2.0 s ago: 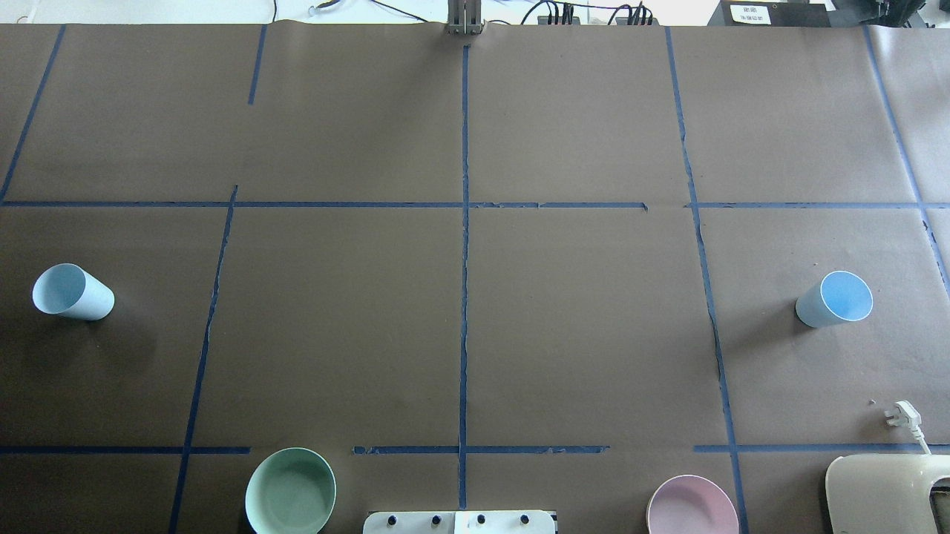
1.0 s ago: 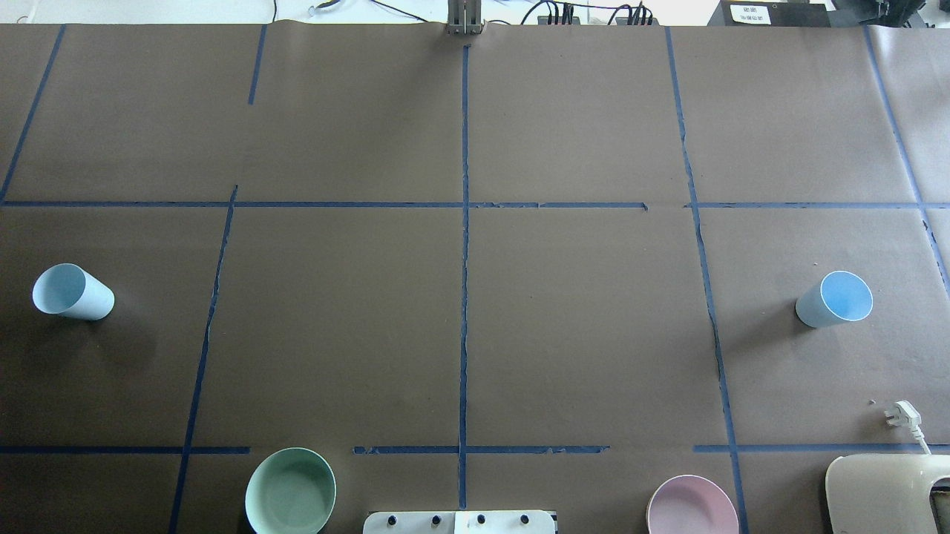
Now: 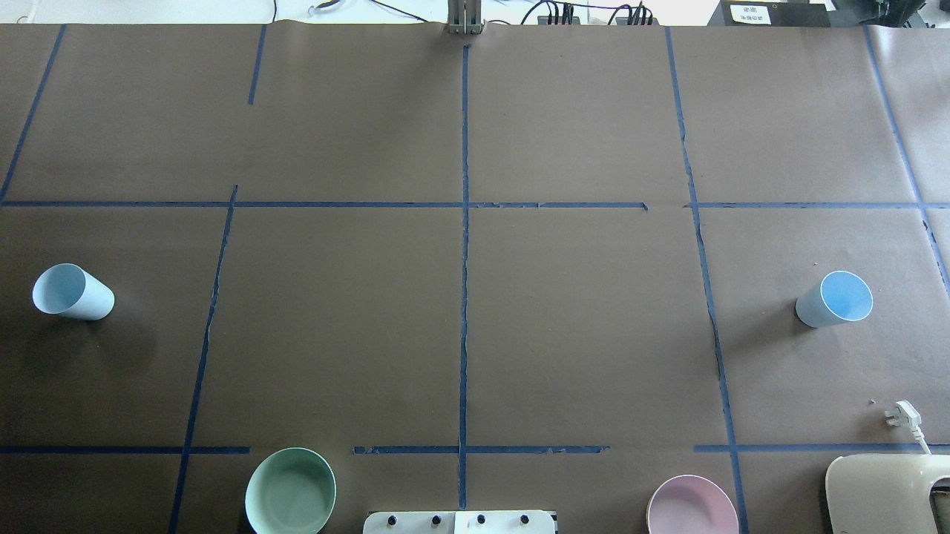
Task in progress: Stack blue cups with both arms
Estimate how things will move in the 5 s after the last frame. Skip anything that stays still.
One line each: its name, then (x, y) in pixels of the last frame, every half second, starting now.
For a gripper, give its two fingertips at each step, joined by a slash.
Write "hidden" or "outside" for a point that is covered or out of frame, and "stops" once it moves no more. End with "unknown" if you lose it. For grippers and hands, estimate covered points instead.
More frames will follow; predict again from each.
pale blue cup: (73, 292) (73, 292) (73, 292) (73, 292) (73, 292) (73, 292) (85, 286) (198, 270) (356, 259) (402, 272) (449, 285)
robot's left gripper: outside outside outside outside/(22, 291) outside/(49, 305) (7, 303)/(60, 300) (28, 301)/(59, 300) (161, 261)/(163, 261) (371, 272)/(373, 271) (427, 284)/(429, 284) (435, 294)/(437, 294)

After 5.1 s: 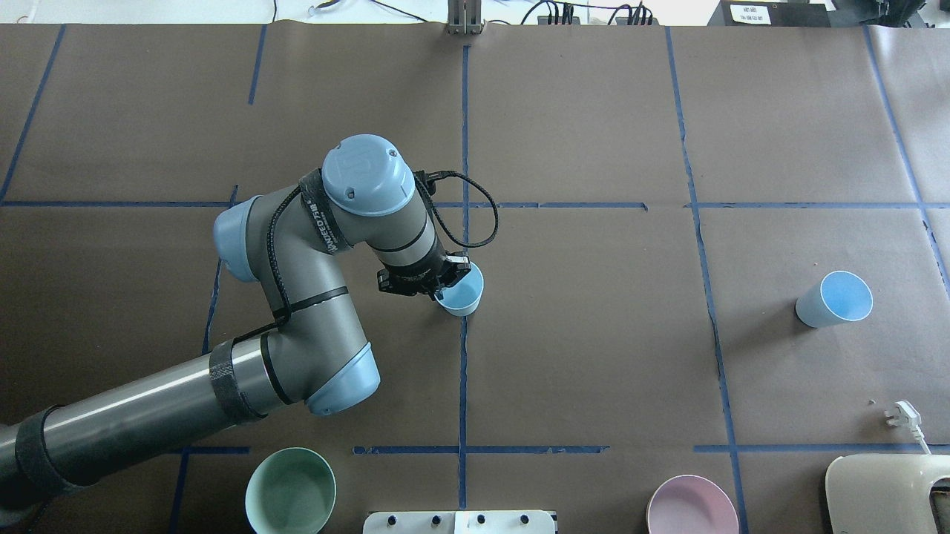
blue cup: (834, 300) (834, 300) (834, 300) (834, 300) (834, 300) (834, 300) (822, 296) (808, 293) (790, 288) (685, 273) (580, 258)
robot's left gripper: (436, 295)/(438, 295) (433, 297)/(448, 294) (404, 276)/(459, 262) (366, 243)/(424, 225) (362, 237)/(420, 219) (364, 236)/(422, 217) (366, 236)/(425, 216) (367, 237)/(425, 216) (356, 226)/(415, 205) (335, 220)/(393, 197) (331, 221)/(388, 199)
robot's right gripper: outside outside (935, 251)/outside (863, 255)/(918, 260) (846, 267)/(901, 272) (843, 280)/(899, 286) (839, 292)/(893, 297) (843, 299)/(879, 302) (808, 290)/(810, 290) (634, 253)/(636, 253) (534, 249)/(536, 250)

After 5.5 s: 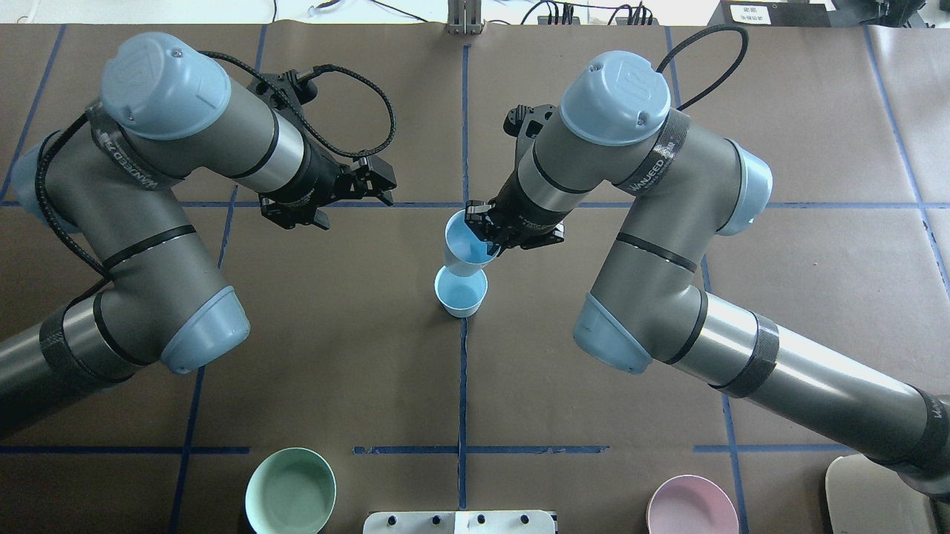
blue cup: (469, 242) (466, 252) (465, 261) (465, 264) (462, 276) (460, 285) stops
robot's left gripper: (330, 222)/(388, 200) (330, 222)/(388, 200) (331, 222)/(388, 201) (331, 222)/(389, 200) (332, 223)/(389, 201) (313, 223)/(371, 206) (194, 211)/(252, 210) (11, 185)/(69, 200) outside outside outside
robot's right gripper: (492, 250)/(494, 250) (489, 259)/(492, 259) (487, 267)/(489, 267) (489, 271)/(491, 272) (477, 270)/(503, 274) (510, 254)/(573, 265) (643, 225)/(704, 228) (773, 203)/(832, 197) (898, 206)/outside outside outside

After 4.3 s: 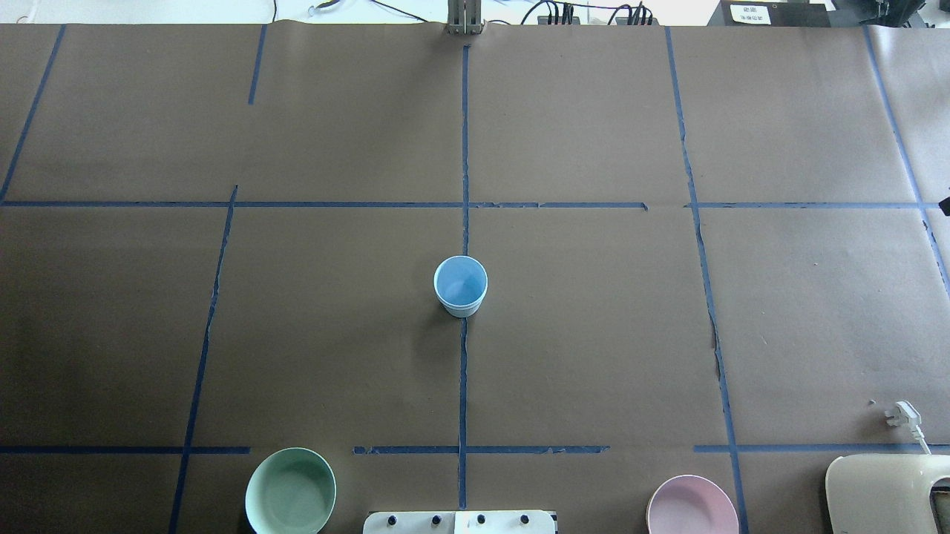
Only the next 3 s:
robot's right gripper: (948, 210)/outside outside stops

